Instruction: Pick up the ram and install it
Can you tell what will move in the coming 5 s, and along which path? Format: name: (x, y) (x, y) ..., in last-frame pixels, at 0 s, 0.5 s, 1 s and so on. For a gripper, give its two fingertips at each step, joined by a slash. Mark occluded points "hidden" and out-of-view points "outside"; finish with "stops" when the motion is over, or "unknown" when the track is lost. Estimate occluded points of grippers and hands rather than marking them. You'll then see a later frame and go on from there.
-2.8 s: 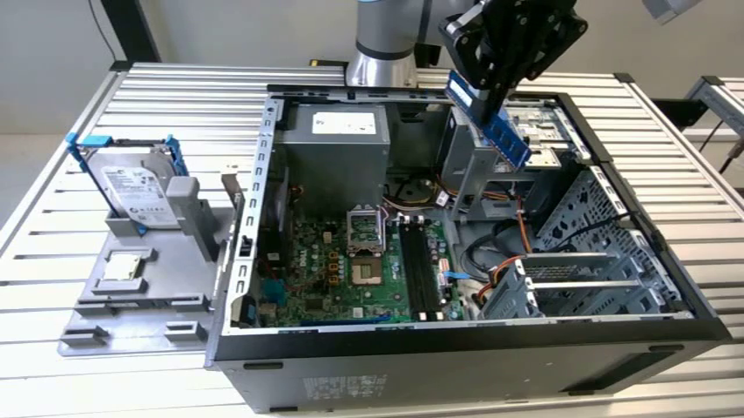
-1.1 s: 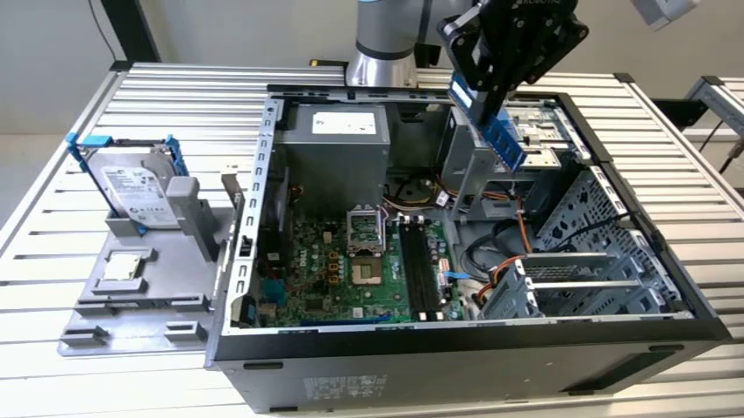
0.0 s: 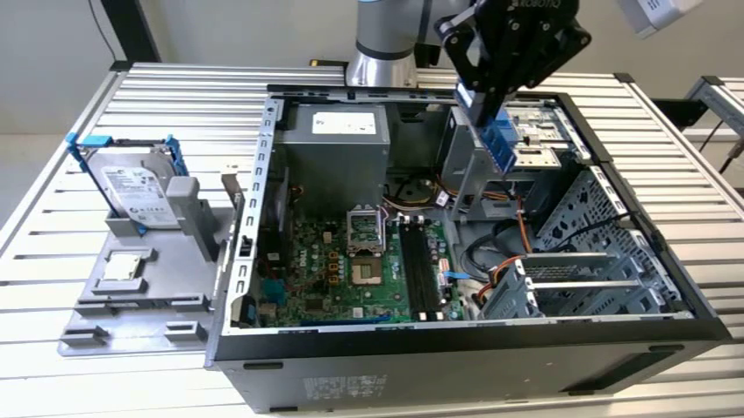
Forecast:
blue RAM stick: (485, 124) (484, 126) (483, 127) (483, 128) (482, 129) (481, 132) (480, 135) (479, 137) stops

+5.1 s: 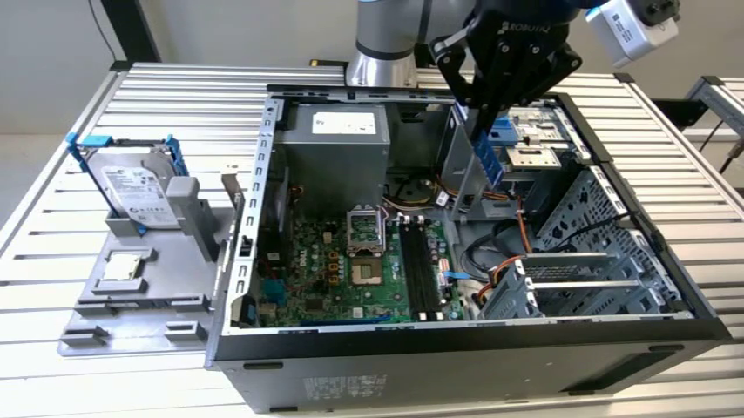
blue RAM stick: (477, 140) (477, 141) (476, 142) (476, 144) (475, 145) (475, 146) (474, 148) (473, 151) (472, 156) (470, 161) (467, 166)
gripper: (474, 133)/(474, 133) (474, 134)/(474, 134) (473, 135)/(473, 135) (473, 136)/(473, 136) (473, 137)/(473, 137) (472, 139)/(472, 139) (471, 141)/(471, 141) (470, 144)/(470, 144) (469, 148)/(469, 148) (467, 154)/(467, 154) (465, 159)/(465, 159)

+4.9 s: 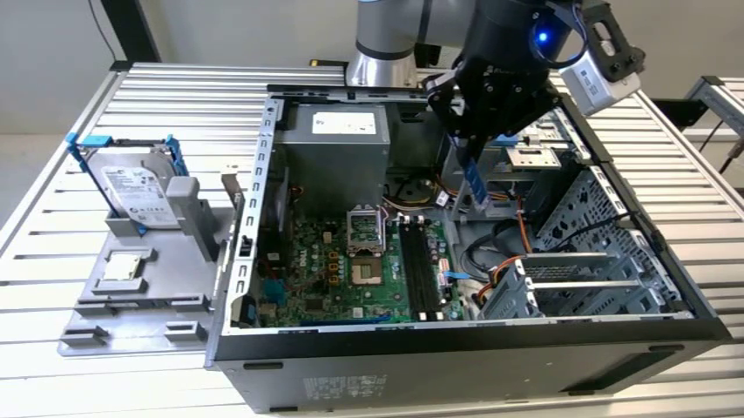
blue RAM stick: (467, 165) (468, 169) (469, 173) (471, 178) (471, 178) (470, 179) (469, 181) (469, 185) (467, 190) (465, 195) (463, 201)
gripper: (465, 158)/(465, 158) (465, 161)/(465, 161) (468, 169)/(468, 169) (469, 170)/(469, 170) (468, 170)/(468, 170) (467, 172)/(467, 172) (467, 173)/(467, 173) (466, 176)/(466, 176) (464, 180)/(464, 180) (463, 184)/(463, 184) (461, 189)/(461, 189)

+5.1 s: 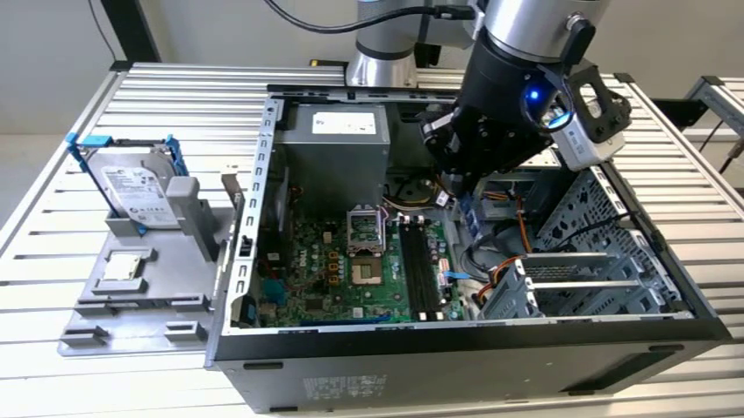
blue RAM stick: (463, 202) (461, 208) (458, 215) (457, 221) (457, 226) (457, 229) (455, 233) (450, 238) (446, 243) (444, 248) (443, 252)
gripper: (460, 190)/(460, 190) (458, 195)/(458, 195) (457, 201)/(457, 201) (456, 206)/(456, 206) (456, 213)/(456, 213) (455, 214)/(455, 214) (453, 219)/(453, 219) (448, 224)/(448, 224) (443, 228)/(443, 228) (441, 232)/(441, 232) (440, 237)/(440, 237)

